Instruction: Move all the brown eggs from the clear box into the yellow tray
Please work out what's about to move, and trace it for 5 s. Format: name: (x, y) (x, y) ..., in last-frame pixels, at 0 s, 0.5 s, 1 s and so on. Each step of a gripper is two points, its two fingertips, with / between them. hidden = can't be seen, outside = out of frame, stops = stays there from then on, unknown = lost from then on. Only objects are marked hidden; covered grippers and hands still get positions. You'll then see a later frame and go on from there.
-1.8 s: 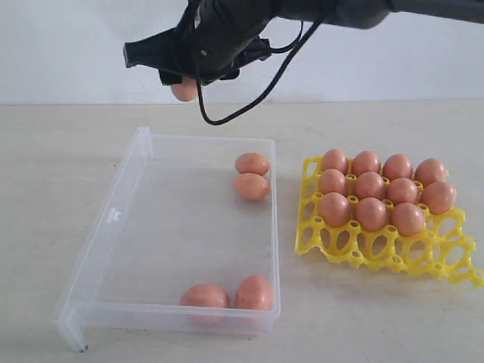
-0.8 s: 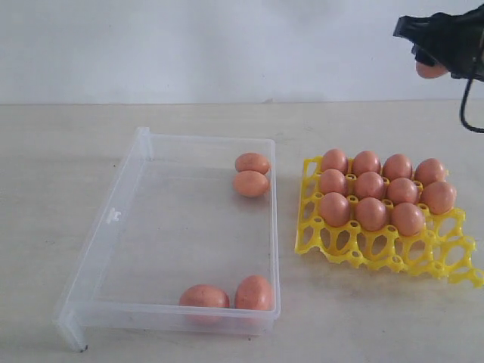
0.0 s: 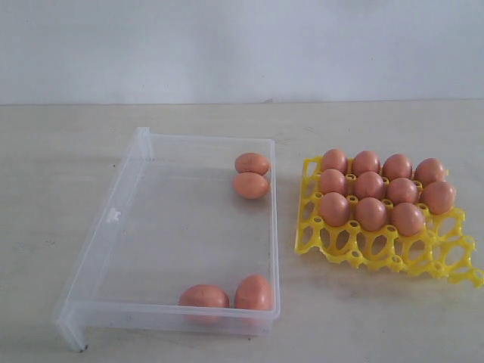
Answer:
brown egg: hidden (473, 197) (448, 210) (448, 209) (446, 214) (445, 224) stops
robot's right gripper: outside (457, 176)/(477, 183) (430, 199)/(456, 194) (430, 199)/(458, 193) (430, 197)/(461, 191) (428, 191)/(458, 189) (306, 47)/(306, 47) (333, 35)/(333, 35) (210, 125)/(210, 124) (228, 199)/(243, 169) (244, 192)/(252, 161)

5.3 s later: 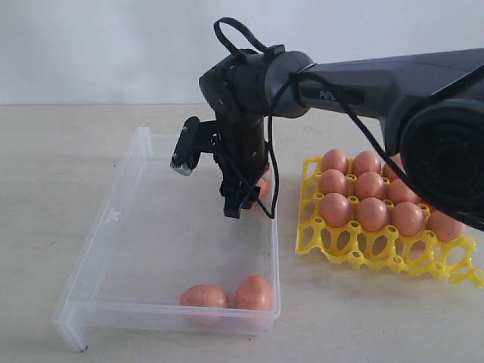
brown egg: (251, 188) (245, 184) (219, 76) (360, 90) (406, 141) (325, 203) (346, 228) (347, 213) (347, 213) (338, 226) (335, 236)
robot's right gripper: (246, 206)/(253, 175) (242, 203)/(252, 178) (183, 78)/(206, 50) (294, 146)/(330, 142) outside (300, 197)/(318, 190) (328, 234)/(351, 219) (328, 217)/(352, 201) (330, 206)/(354, 190) (321, 228)/(344, 213) (315, 226)/(344, 206)

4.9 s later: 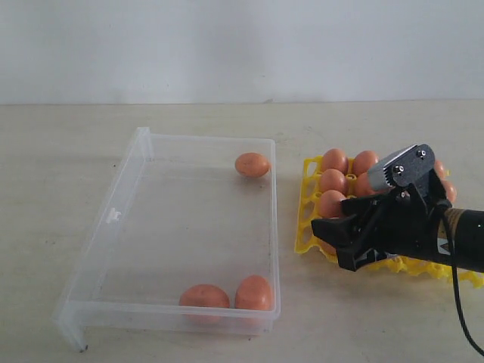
brown egg: (204, 304) (204, 304) (204, 304) (204, 304) (204, 304) (204, 304) (193, 269) (174, 211) (135, 110) (248, 70) (361, 29)
robot's right gripper: (315, 226)/(344, 206) (305, 155)/(327, 148) (235, 44)/(235, 44) (193, 180)/(195, 177) (186, 261)/(202, 226) (200, 291)/(215, 255) (198, 308)/(213, 273) (197, 299)/(214, 272) (103, 119)/(135, 100) (139, 119)/(180, 110) (345, 25)/(370, 51)

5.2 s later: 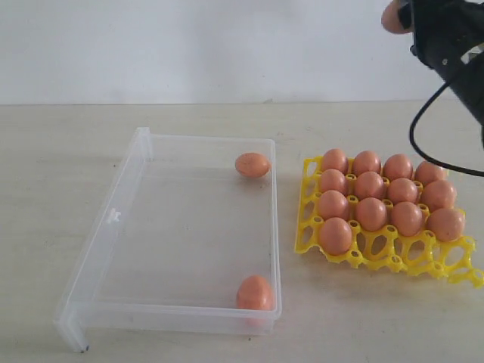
brown egg: (399, 16) (388, 114) (383, 225) (380, 222) (376, 221) (375, 230) (373, 240) stops
robot's right gripper: outside/(421, 13) (389, 114)/(404, 124) (370, 213)/(396, 207) (353, 216)/(378, 202) (358, 218)/(385, 203) (307, 95)/(317, 91) (254, 62)/(254, 62) (229, 146)/(229, 146) (229, 162)/(247, 130) (243, 166)/(256, 135) (245, 184)/(256, 154)

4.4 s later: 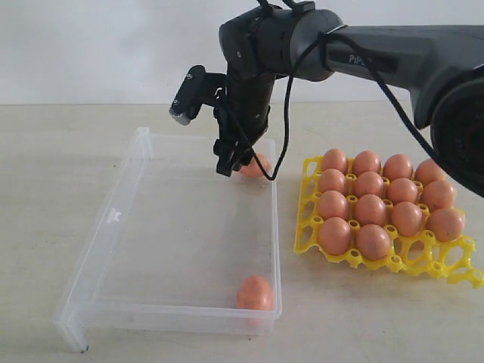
brown egg: (253, 165) (252, 168) (251, 171) (185, 153) (130, 95) (295, 73) (426, 176) (444, 130) (425, 140) (418, 188) (410, 208)
robot's right gripper: (235, 167)/(248, 135) (244, 180)/(256, 150) (245, 187)/(258, 165) (173, 164)/(202, 157) (89, 114)/(132, 112) (284, 41)/(294, 74) (449, 184)/(466, 214) (402, 121)/(449, 107) (441, 148)/(462, 151) (415, 203)/(433, 199) (396, 222)/(417, 205)

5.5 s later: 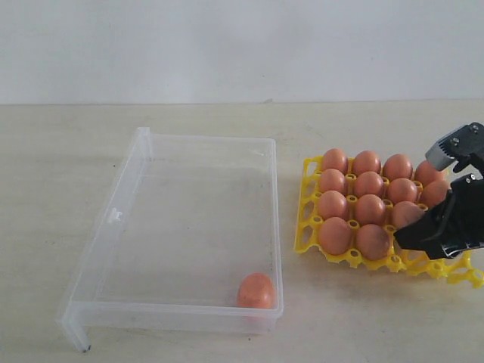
brown egg: (414, 229) (415, 235) (415, 245) stops
robot's right gripper: (399, 238)/(420, 222) (399, 238)/(424, 222) (391, 225)/(418, 213) (247, 137)/(247, 137) (214, 155)/(215, 155) (176, 230)/(227, 222) (224, 276)/(274, 260) (204, 265)/(254, 256) (213, 258)/(261, 251) (218, 269)/(265, 263) (203, 271)/(250, 266)

